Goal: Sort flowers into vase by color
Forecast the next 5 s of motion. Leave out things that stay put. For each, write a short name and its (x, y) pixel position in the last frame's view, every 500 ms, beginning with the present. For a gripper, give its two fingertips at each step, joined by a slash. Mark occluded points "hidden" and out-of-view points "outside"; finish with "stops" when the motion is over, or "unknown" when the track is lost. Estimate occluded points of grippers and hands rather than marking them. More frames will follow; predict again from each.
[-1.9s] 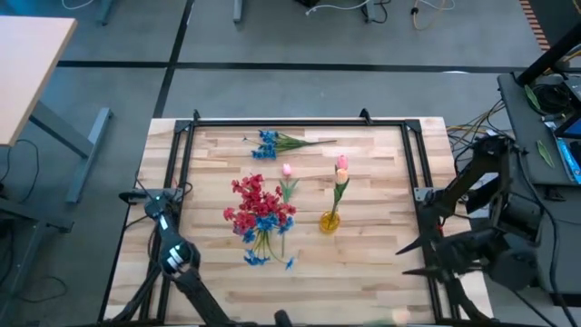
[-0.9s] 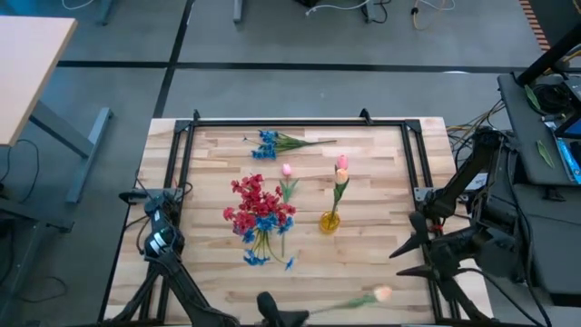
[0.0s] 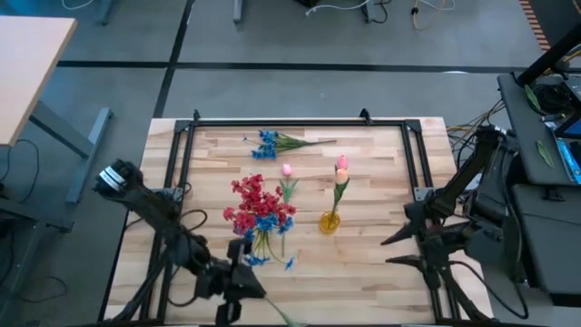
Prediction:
cream peach tulip: (290, 320) (317, 312) (344, 304) (361, 282) (362, 240) (367, 219) (363, 206) (357, 200) (354, 198) (351, 201) (342, 206)
robot's left gripper: (264, 298)/(264, 298) (291, 294)/(291, 294) (312, 294)/(312, 294) (317, 289)/(317, 290) (299, 262)/(306, 277) (293, 323)/outside (268, 304)/(267, 305) (265, 271)/(265, 271) stops
robot's right gripper: (385, 261)/(381, 246) (361, 282)/(359, 267) (346, 312)/(338, 287) (336, 303)/(334, 294) (340, 259)/(340, 259) (353, 226)/(353, 226) (344, 212)/(344, 212) (340, 201)/(340, 201) (340, 201)/(340, 201) (340, 202)/(340, 202) (339, 208)/(341, 196)

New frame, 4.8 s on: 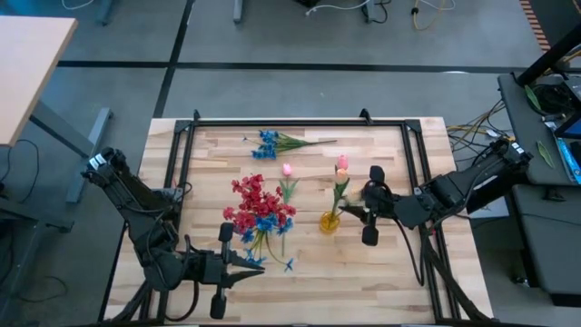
cream peach tulip: (349, 203) (331, 210) stops
pink tulip: (287, 196) (287, 196) (287, 196) (287, 196) (287, 196) (287, 196) (287, 196) (287, 196) (287, 196) (312, 216) (300, 235)
robot's left gripper: (266, 270)/(266, 271) (266, 270)/(266, 271) (273, 279)/(273, 279) outside (301, 312)/(301, 312) (306, 276)/(306, 276) (289, 260)/(290, 261) (281, 246)/(290, 254) (279, 247)/(286, 252) (284, 258)/(284, 258) (265, 285)/(265, 285)
robot's right gripper: (339, 206)/(340, 199) (345, 206)/(348, 189) (358, 215)/(359, 196) (370, 227)/(369, 208) (370, 227)/(369, 209) stops

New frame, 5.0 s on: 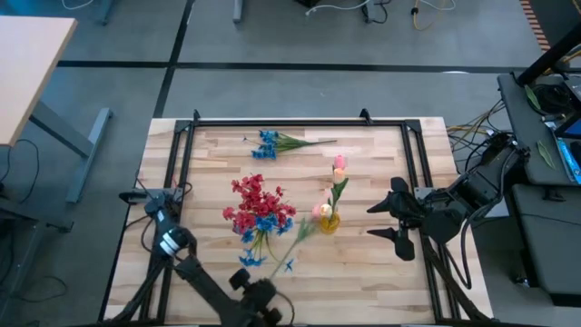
pink tulip: (300, 235) (296, 249) (299, 245) (299, 245) (299, 245) (299, 245) (299, 245) (299, 245) (299, 245) (299, 245) (301, 250)
robot's left gripper: (265, 285)/(265, 285) (254, 295)/(257, 299) (284, 262)/(290, 270) (288, 254)/(291, 259) (284, 278)/(284, 278) (292, 282)/(292, 282) (293, 259)/(294, 263) (289, 256)/(292, 265) (290, 262)/(293, 271) (293, 258)/(296, 266) (288, 255)/(291, 262)

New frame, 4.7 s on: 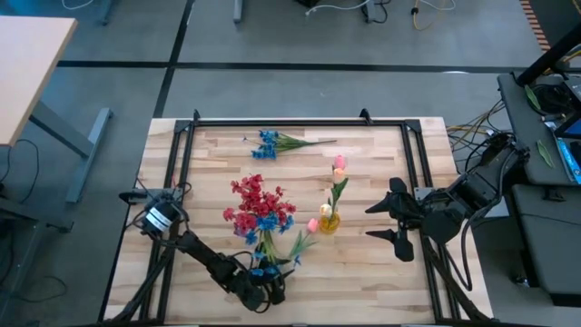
cream peach tulip: (328, 211) (334, 214) (340, 217) stops
pink tulip: (299, 245) (302, 254) (306, 263) (304, 272) (311, 284) (317, 281) (318, 288) (320, 295) (330, 293) (365, 264) (387, 214)
pink tulip: (338, 183) (333, 186) (328, 188) stops
robot's left gripper: (292, 261)/(295, 268) (287, 258)/(290, 264) (288, 270)/(288, 270) (279, 276)/(279, 276) (283, 290)/(283, 290) (293, 286)/(293, 286) (293, 292)/(293, 292) (293, 290)/(293, 290) (295, 295)/(295, 311) (285, 311)/outside (259, 262)/(261, 274)
robot's right gripper: (367, 232)/(366, 214) (367, 232)/(366, 214) (367, 232)/(366, 214) (366, 234)/(365, 215) (363, 267)/(357, 247) (342, 291)/(337, 270) (317, 298)/(316, 279) (307, 298)/(307, 293) (319, 293)/(319, 293) (363, 266)/(363, 266) (379, 218)/(379, 218)

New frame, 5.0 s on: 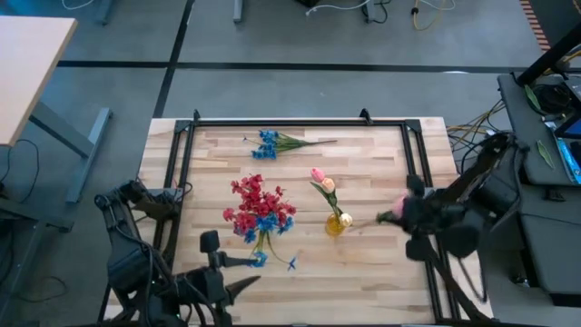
pink tulip: (387, 214) (389, 193) (381, 202) (380, 201) (380, 201) (376, 205) (373, 207) (366, 210) stops
robot's left gripper: (259, 262)/(261, 274) (258, 258)/(260, 269) (257, 256)/(260, 267) (257, 256)/(260, 267) (257, 256)/(260, 267) (257, 256)/(260, 267) (258, 256)/(260, 267) (257, 256)/(260, 267) (257, 256)/(260, 267) (259, 249)/(263, 261) (261, 215)/(265, 226)
robot's right gripper: (379, 218)/(379, 218) (382, 196)/(383, 196) (374, 204)/(374, 204) (373, 202)/(373, 202) (372, 203)/(372, 203) (368, 207)/(368, 207) (366, 209)/(366, 209) (365, 212)/(367, 203) (364, 216)/(367, 199) (367, 205)/(371, 186) (360, 170)/(365, 151)

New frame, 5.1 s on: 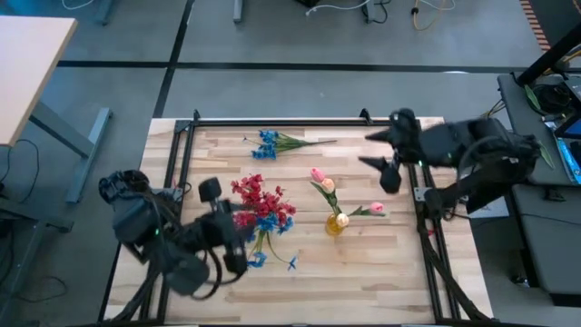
robot's left gripper: (260, 204)/(264, 215) (255, 146)/(257, 156) (276, 119)/(275, 128) (267, 105)/(267, 111) (269, 118)/(268, 123) (257, 121)/(256, 126) (238, 123)/(240, 128) (232, 139)/(232, 144) (232, 142)/(232, 147) (236, 142)/(236, 148) (240, 142)/(240, 148)
robot's right gripper: (359, 159)/(365, 141) (354, 128)/(361, 111) (360, 128)/(368, 111) (366, 131)/(374, 116) (359, 135)/(367, 120) (349, 116)/(357, 101) (350, 119)/(356, 107) (344, 132)/(349, 124) (335, 143)/(338, 136) stops

